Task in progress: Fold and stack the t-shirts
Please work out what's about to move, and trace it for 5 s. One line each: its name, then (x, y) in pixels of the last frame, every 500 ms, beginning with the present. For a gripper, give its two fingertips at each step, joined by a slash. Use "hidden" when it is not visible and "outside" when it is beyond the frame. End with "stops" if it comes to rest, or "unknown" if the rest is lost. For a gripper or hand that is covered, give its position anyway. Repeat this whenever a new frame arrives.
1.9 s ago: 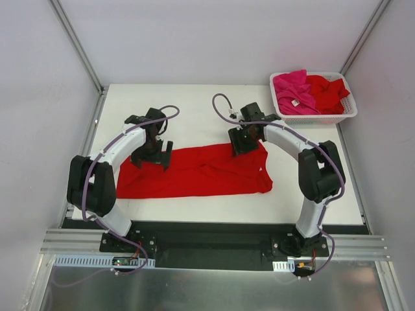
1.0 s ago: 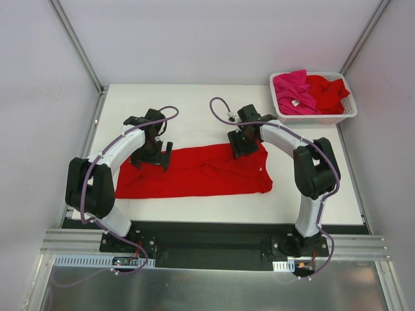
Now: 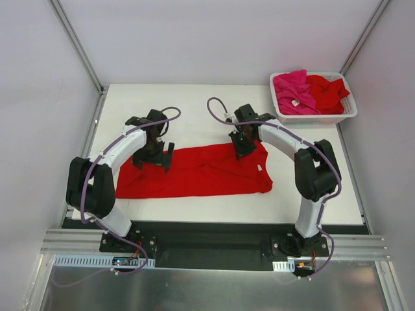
robot's left gripper: (142, 169)/(165, 172) (143, 169)/(166, 172) (144, 171)/(167, 175) (145, 173)/(167, 177) (144, 175)/(166, 179) (143, 176)/(166, 180) stops
robot's right gripper: (237, 159)/(238, 158) (233, 170)/(234, 170) (222, 189)/(235, 182) (225, 179)/(243, 169) (232, 172)/(251, 165) (239, 176)/(248, 173) (239, 179)/(247, 176) (241, 178)/(242, 177) (244, 177)/(244, 177) (249, 185)/(249, 185) (252, 191)/(259, 187)

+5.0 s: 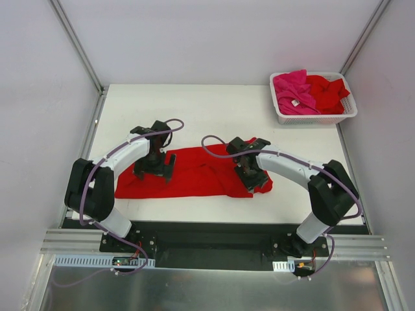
robot's right gripper: (252, 191)/(259, 187) (247, 176)/(253, 173) (247, 150)/(253, 148) (248, 160)/(255, 160) (249, 157)/(256, 156) (250, 153)/(257, 153) (251, 153)/(252, 153) (249, 152)/(254, 153) (251, 154)/(253, 154) (252, 151)/(252, 151) (252, 141)/(252, 141)

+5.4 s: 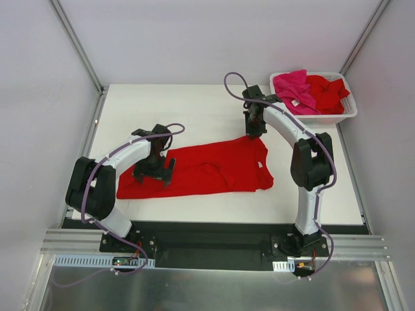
robot's left gripper: (142, 182)/(164, 187) (142, 182)/(164, 187) (142, 181)/(165, 185) (135, 167)/(158, 164) (136, 173)/(158, 170) (136, 174)/(159, 170) (137, 174)/(159, 171) (137, 175)/(159, 172) (137, 175)/(159, 172) (140, 178)/(161, 175) (146, 175)/(166, 171)
robot's right gripper: (253, 138)/(253, 138) (250, 138)/(256, 138) (235, 150)/(242, 149) (234, 169)/(239, 168) (234, 176)/(238, 175) (231, 175)/(232, 175) (223, 179)/(224, 179) (215, 189)/(222, 185) (229, 170)/(237, 167) (235, 171)/(250, 169) (254, 153)/(269, 159)

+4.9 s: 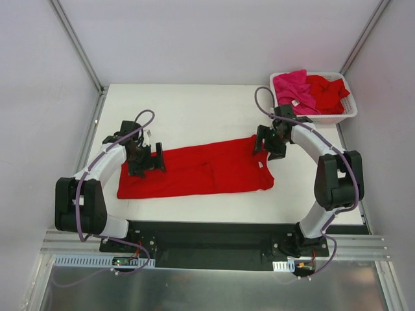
robot's left gripper: (145, 175)/(166, 171) (146, 177)/(166, 172) (150, 151)/(169, 147) (143, 157)/(165, 158) (128, 176)/(151, 178) (132, 172)/(155, 174) (140, 178)/(162, 178) (142, 182)/(164, 180) (147, 189)/(169, 185) (150, 187)/(172, 182) (146, 181)/(168, 181)
robot's right gripper: (253, 155)/(268, 159) (245, 155)/(260, 161) (228, 173)/(245, 170) (233, 170)/(250, 164) (229, 171)/(246, 163) (228, 174)/(245, 166) (228, 173)/(245, 166) (227, 174)/(243, 170) (226, 158)/(243, 156) (225, 160)/(243, 157) (219, 167)/(237, 163)

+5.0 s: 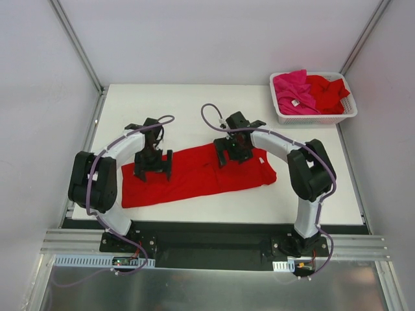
red t-shirt folded lengthwise: (200, 170) (197, 171) (194, 171) (191, 171) (194, 167) (198, 162) (206, 160) (210, 159) (210, 160) stops
robot's left gripper: (146, 181)/(168, 180) (144, 192)/(166, 192) (145, 193)/(167, 191) (151, 200)/(174, 199) (161, 205)/(183, 205) (183, 204)/(205, 207) (204, 200)/(226, 201) (225, 192)/(245, 192) (223, 202)/(244, 203) (220, 211)/(242, 214) (222, 216)/(244, 221)
robot's right gripper: (220, 167)/(238, 163) (215, 169)/(232, 162) (213, 167)/(231, 161) (208, 156)/(225, 152) (202, 143)/(219, 141) (200, 130)/(216, 130) (199, 123)/(214, 126) (197, 120)/(211, 124) (197, 118)/(209, 121) (199, 114)/(212, 118) (200, 116)/(212, 120)

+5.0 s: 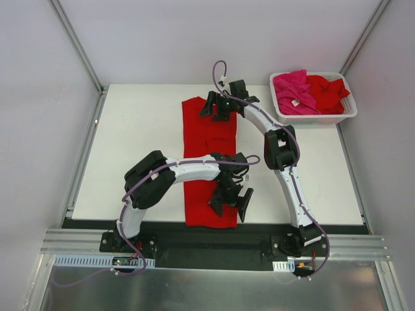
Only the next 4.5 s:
red t-shirt folded lengthwise: (210, 163) (210, 163) (210, 163) (210, 163) (210, 163) (211, 156) stops
robot's left gripper: (223, 217)/(244, 221) (227, 204)/(248, 208) (165, 187)/(186, 181) (163, 189)/(185, 183) (166, 190)/(187, 184) (167, 192)/(188, 185) (167, 192)/(188, 186) (172, 186)/(193, 180) (180, 215)/(196, 203) (190, 208)/(202, 197)
robot's right gripper: (200, 116)/(212, 120) (202, 117)/(215, 121) (199, 123)/(214, 122) (202, 149)/(218, 145) (200, 145)/(217, 141) (201, 136)/(217, 135) (202, 129)/(218, 129) (198, 131)/(214, 133) (230, 177)/(247, 180) (235, 192)/(248, 197)

